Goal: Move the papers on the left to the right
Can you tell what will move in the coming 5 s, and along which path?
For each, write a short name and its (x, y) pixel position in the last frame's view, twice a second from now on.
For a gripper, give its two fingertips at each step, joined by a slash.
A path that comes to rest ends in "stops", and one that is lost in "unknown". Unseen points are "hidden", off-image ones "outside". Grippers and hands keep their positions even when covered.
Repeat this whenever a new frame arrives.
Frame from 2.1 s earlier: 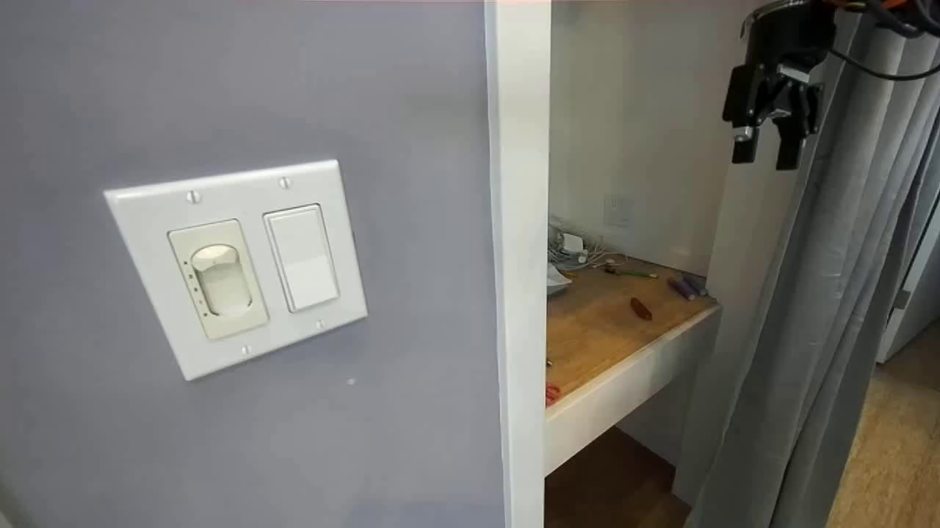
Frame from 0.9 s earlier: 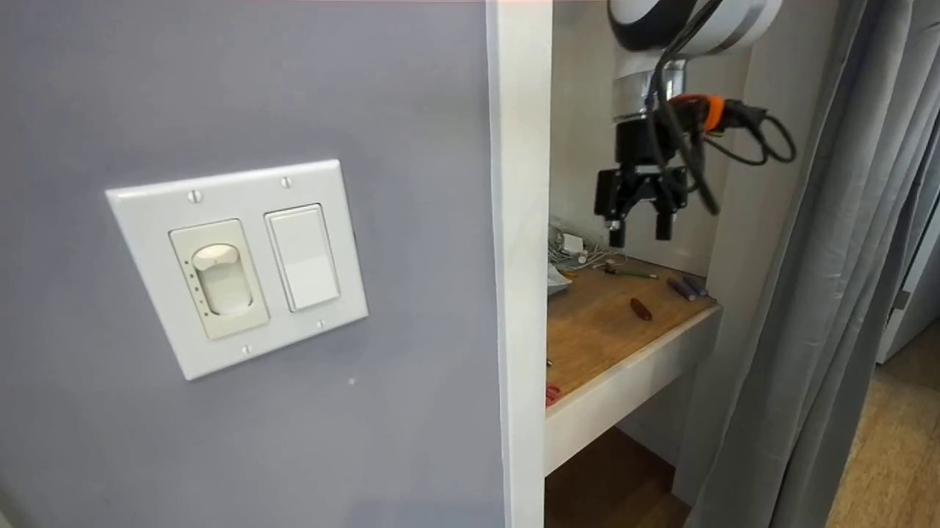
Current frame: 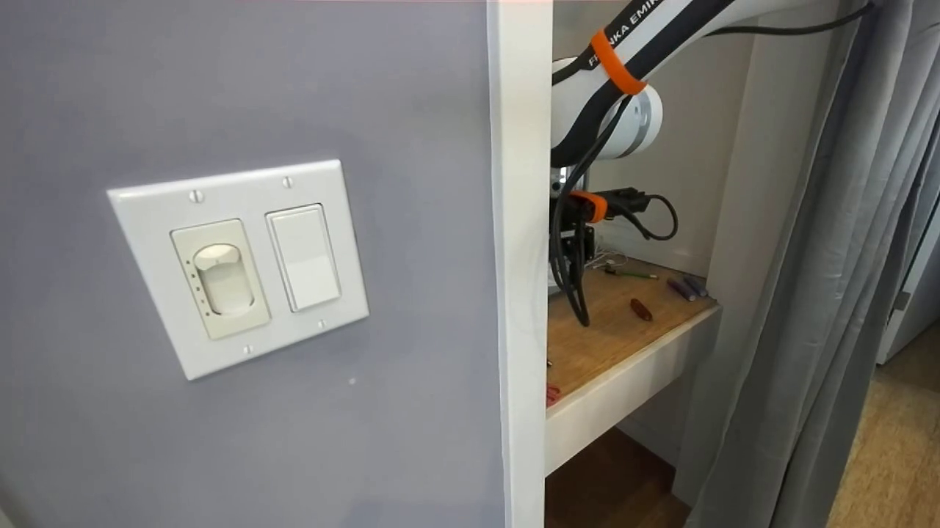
gripper: (573, 283)/(534, 294) (555, 300)/(518, 308) (509, 329)/(475, 338) (469, 337)/(452, 341) (443, 349)/(443, 349) (439, 358)/(439, 358) (444, 353)/(444, 353) (450, 354)/(450, 354) (454, 354)/(454, 354) (467, 345)/(467, 345) (470, 344)/(470, 344)

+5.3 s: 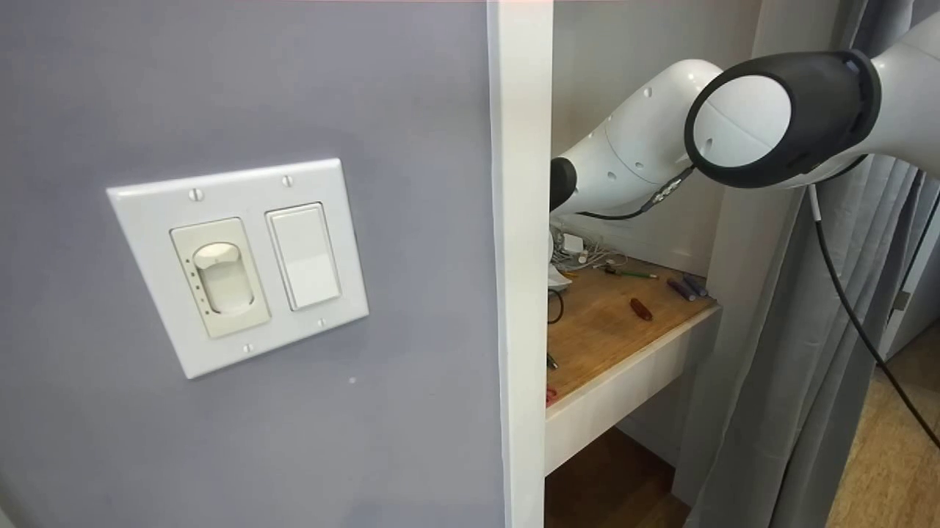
gripper: (470, 344)/(469, 344) (467, 345)/(467, 345) (460, 349)/(459, 349) (461, 349)/(454, 352) (460, 343)/(436, 354) (461, 337)/(432, 352) (461, 337)/(432, 352) (461, 337)/(432, 352) (452, 338)/(425, 350) (435, 336)/(424, 340) (418, 348)/(417, 348)

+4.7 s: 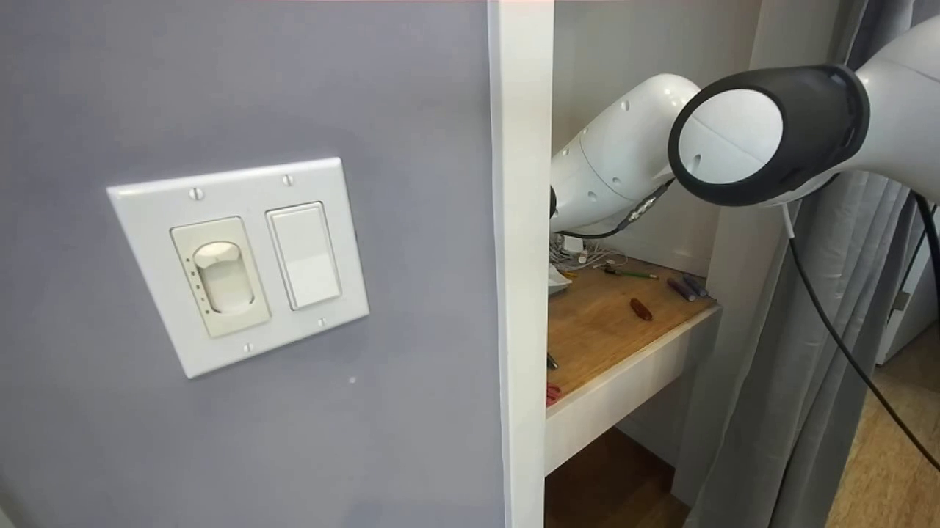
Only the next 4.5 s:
green tape dispenser: (543, 356) (543, 356) (543, 356) (545, 356) (552, 355) (562, 353) (572, 351) stops
gripper: (428, 339)/(423, 341) (416, 353)/(416, 353) (418, 366)/(418, 367) (430, 364)/(430, 364) (444, 359)/(444, 359) (457, 353)/(457, 353) (470, 350)/(470, 350) (478, 348)/(478, 348) (467, 326)/(452, 333) (482, 291)/(453, 307)

